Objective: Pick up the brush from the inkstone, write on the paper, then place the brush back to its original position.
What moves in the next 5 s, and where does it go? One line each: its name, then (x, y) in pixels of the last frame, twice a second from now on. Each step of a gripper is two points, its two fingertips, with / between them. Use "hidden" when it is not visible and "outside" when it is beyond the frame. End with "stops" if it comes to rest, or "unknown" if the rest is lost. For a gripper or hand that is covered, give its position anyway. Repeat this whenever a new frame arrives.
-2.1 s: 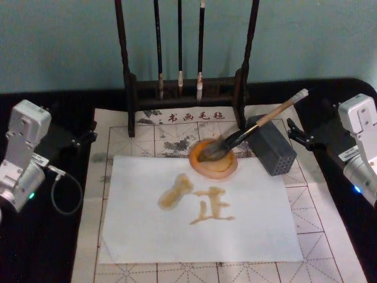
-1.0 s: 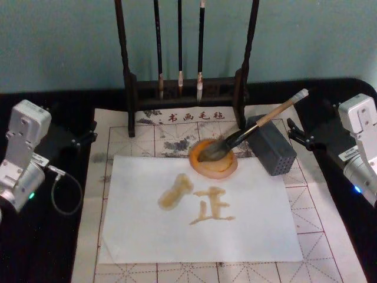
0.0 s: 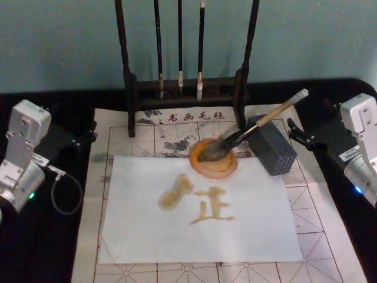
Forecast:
robot's right gripper: (291, 120)/(325, 101) (288, 114)/(321, 105) (288, 104)/(313, 111) (284, 97)/(303, 114) (276, 97)/(294, 116) (273, 92)/(289, 112) (268, 89)/(284, 108) (267, 89)/(283, 107) (272, 87)/(287, 107) stops

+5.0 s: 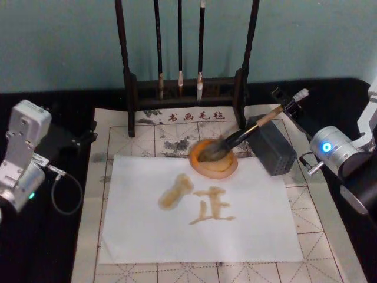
large calligraphy brush with wooden handle: (250, 129) (250, 129) (250, 129) (251, 124) (253, 110) (254, 103) (251, 104) (249, 109) (254, 122) (263, 139) (257, 147)
robot's right gripper: (273, 88)/(287, 107) (276, 93)/(283, 102) (279, 96)/(282, 100) (279, 92)/(282, 96) (278, 74)/(281, 77) (271, 57)/(276, 58) (256, 64)/(261, 61) (248, 75)/(254, 70) (256, 87)/(261, 81) (260, 108)/(264, 102) (253, 117)/(257, 111)

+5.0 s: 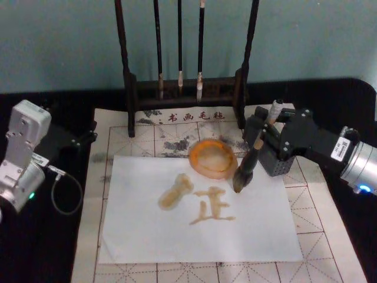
large calligraphy brush with wooden handle: (257, 147) (256, 150) (264, 151) (273, 152) (279, 152) (278, 144) (270, 129) (262, 114) (255, 106) (252, 110) (252, 117)
robot's right gripper: (253, 117)/(257, 111) (253, 120)/(257, 114) (261, 122)/(265, 116) (270, 123)/(274, 117) (278, 123)/(283, 116) (279, 117)/(284, 110) (274, 94)/(279, 88) (271, 68)/(276, 66) (273, 63)/(276, 64) (275, 71)/(279, 75) (278, 81)/(281, 85)

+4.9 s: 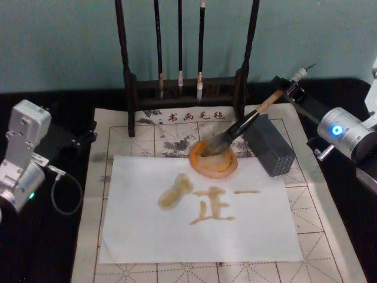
large calligraphy brush with wooden handle: (252, 116) (252, 121) (251, 124) (251, 125) (250, 126) stops
robot's right gripper: (277, 80)/(280, 84) (278, 86)/(281, 90) (277, 89)/(280, 93) (277, 90)/(280, 94) (277, 92)/(280, 96) (276, 92)/(279, 96) (276, 92)/(279, 96) (272, 87)/(282, 100) (269, 84)/(285, 104) (275, 90)/(291, 110) (277, 106)/(300, 116)

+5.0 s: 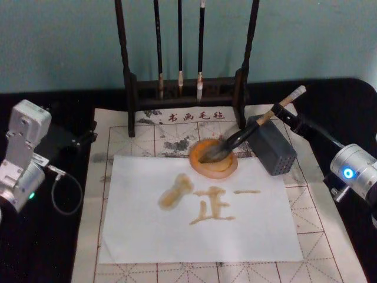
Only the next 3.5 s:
robot's right gripper: (277, 106)/(300, 116) (270, 119)/(301, 114) (267, 127)/(298, 119) stops

